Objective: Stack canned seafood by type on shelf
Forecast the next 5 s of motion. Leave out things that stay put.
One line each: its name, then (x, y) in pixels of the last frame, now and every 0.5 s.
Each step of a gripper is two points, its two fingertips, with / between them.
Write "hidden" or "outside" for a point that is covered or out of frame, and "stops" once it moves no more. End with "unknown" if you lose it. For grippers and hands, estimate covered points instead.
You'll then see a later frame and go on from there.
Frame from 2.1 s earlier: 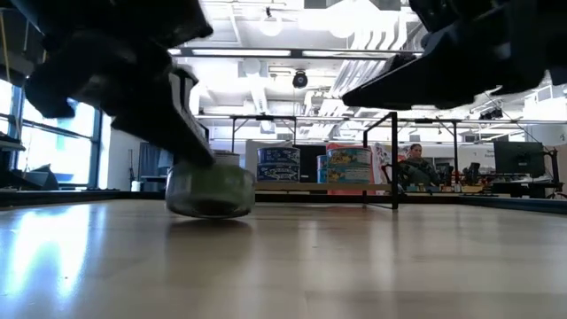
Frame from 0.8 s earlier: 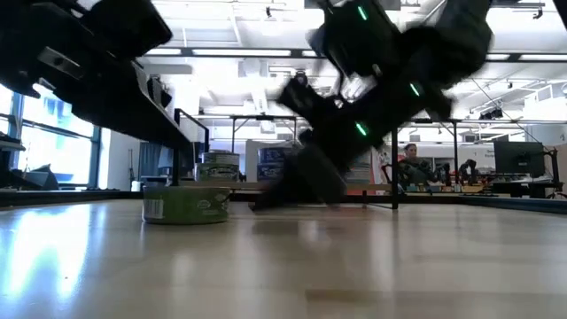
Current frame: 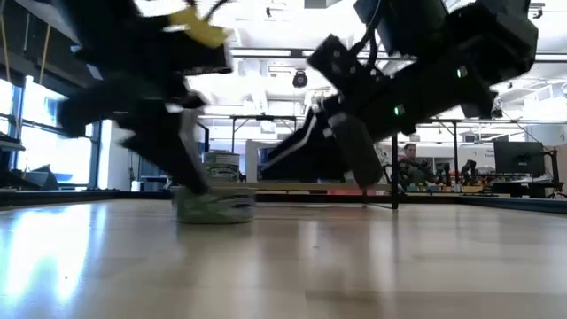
green seafood can: (215, 205) (205, 193) (187, 204) (160, 205) (168, 205) (187, 202) (197, 187) (211, 179) (218, 170) (213, 168) (199, 172)
robot's left gripper: (204, 193)/(203, 194) (200, 160)/(200, 160) (207, 146)/(207, 146) (170, 168)/(169, 168) (167, 204)/(161, 208) (175, 190)/(174, 190) (198, 158)/(198, 158) (216, 143)/(216, 143) (228, 129)/(222, 128) (236, 121)/(225, 132) (220, 145)/(214, 150)
robot's right gripper: (262, 178)/(267, 162) (265, 175)/(256, 145) (237, 197)/(229, 161) (235, 183)/(238, 160) (236, 170)/(241, 161) (249, 177)/(243, 152) (228, 196)/(223, 163) (224, 196)/(224, 169) (244, 179)/(246, 171) (235, 170)/(237, 164) (237, 176)/(241, 168)

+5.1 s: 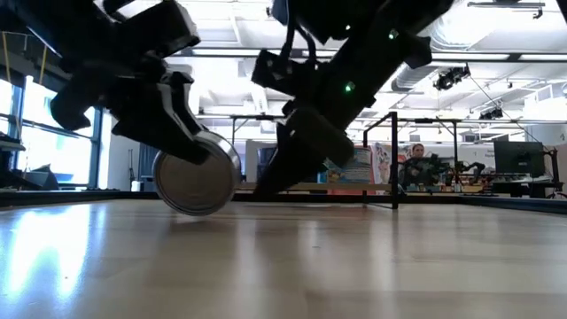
green seafood can: (197, 173) (178, 142) (182, 38) (190, 56) (219, 111) (221, 122) (219, 130) (217, 138) (216, 145) (216, 150) (217, 155)
robot's left gripper: (211, 151)/(204, 156) (189, 125)/(186, 126) (179, 23)/(169, 13) (188, 45)/(182, 36) (220, 80)/(221, 90) (244, 105)/(239, 112) (230, 109)/(229, 118) (227, 132)/(224, 141) (226, 141)/(223, 151) (231, 142)/(225, 160) (239, 127)/(234, 144)
robot's right gripper: (253, 191)/(256, 180) (249, 173)/(252, 173) (189, 65)/(196, 77) (187, 63)/(196, 63) (231, 126)/(234, 121) (232, 131)/(235, 127) (262, 158)/(270, 147) (348, 173)/(353, 154) (355, 162)/(362, 143) (352, 160)/(359, 140) (358, 163)/(363, 143)

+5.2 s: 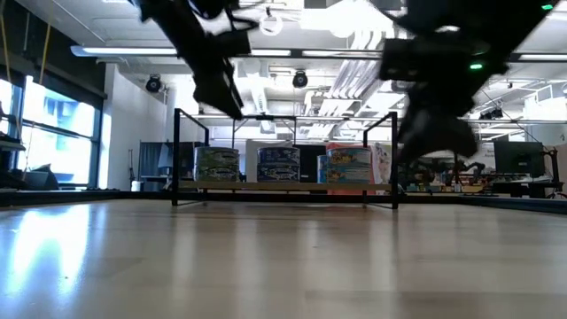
robot's left gripper: (241, 109)/(241, 121) (206, 79)/(206, 75) (185, 75)/(183, 67) (185, 67)/(181, 57) (168, 61)/(163, 51) (156, 68)/(153, 65) (151, 81)/(151, 81) (144, 100)/(144, 99) (147, 89)/(147, 89) (147, 82)/(147, 82) (147, 83)/(147, 83)
robot's right gripper: (387, 158)/(388, 138) (482, 157)/(475, 156) (460, 85)/(452, 96) (459, 59)/(456, 62) (452, 64)/(452, 64) (451, 73)/(451, 73) (451, 82)/(450, 82) (450, 82)/(450, 82) (461, 67)/(461, 67) (455, 76)/(455, 76) (455, 76)/(455, 77)

